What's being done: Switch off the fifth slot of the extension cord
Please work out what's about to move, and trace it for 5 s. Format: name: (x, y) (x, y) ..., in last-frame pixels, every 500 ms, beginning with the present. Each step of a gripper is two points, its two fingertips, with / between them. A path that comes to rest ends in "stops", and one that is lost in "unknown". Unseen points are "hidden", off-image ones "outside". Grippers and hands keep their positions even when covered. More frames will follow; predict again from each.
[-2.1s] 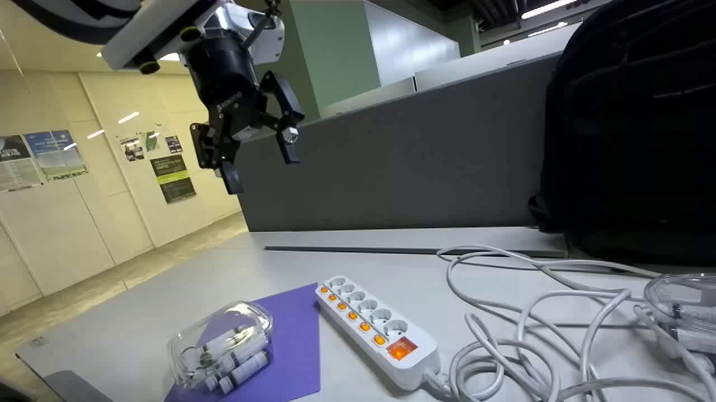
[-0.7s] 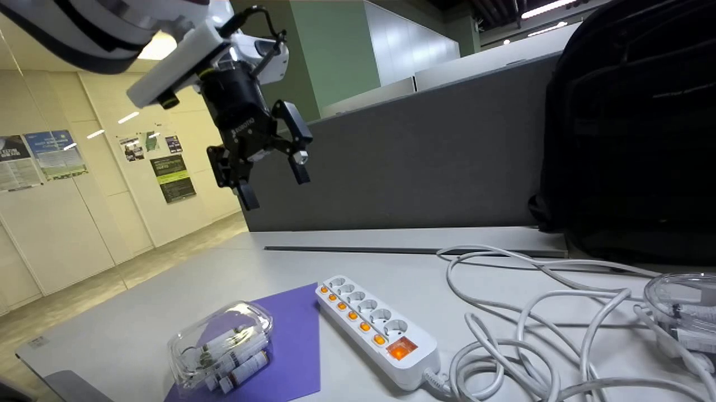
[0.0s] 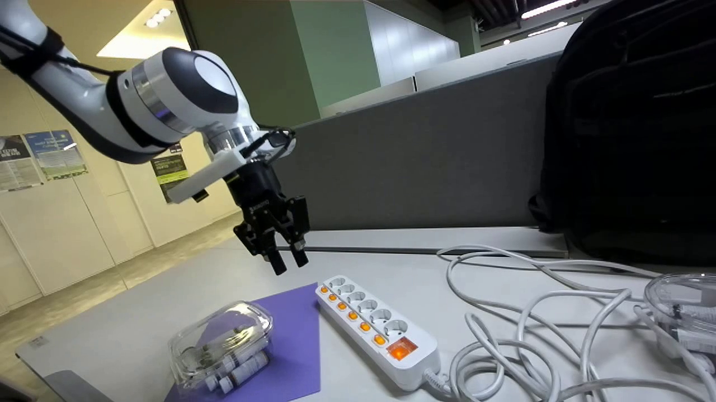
gripper: (304, 262)/(282, 270) (313, 277)/(313, 278) (318, 279)/(317, 279) (324, 286)/(324, 286) (329, 296)/(329, 296) (324, 295)/(324, 295) (331, 294)/(330, 294) (331, 295)/(330, 295) (330, 296)/(330, 296) (324, 308)/(324, 308) (316, 324)/(316, 324)

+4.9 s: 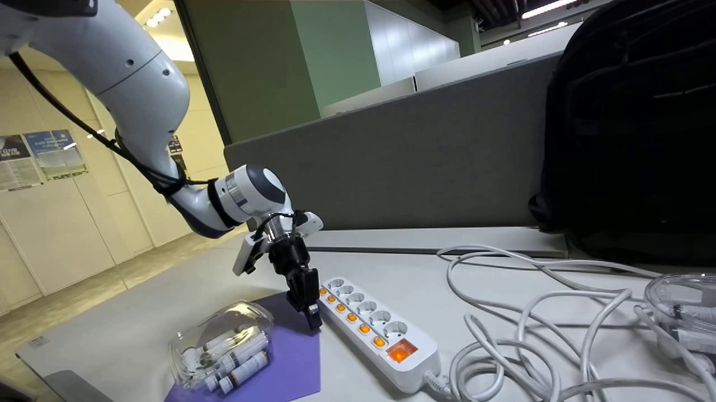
gripper: (317, 326)/(317, 326) (316, 296)/(316, 296) (325, 246)/(325, 246) (330, 248)/(329, 249) (340, 252)/(339, 252) (337, 269)/(337, 269) (333, 284)/(332, 284) (327, 294)/(327, 294) stops

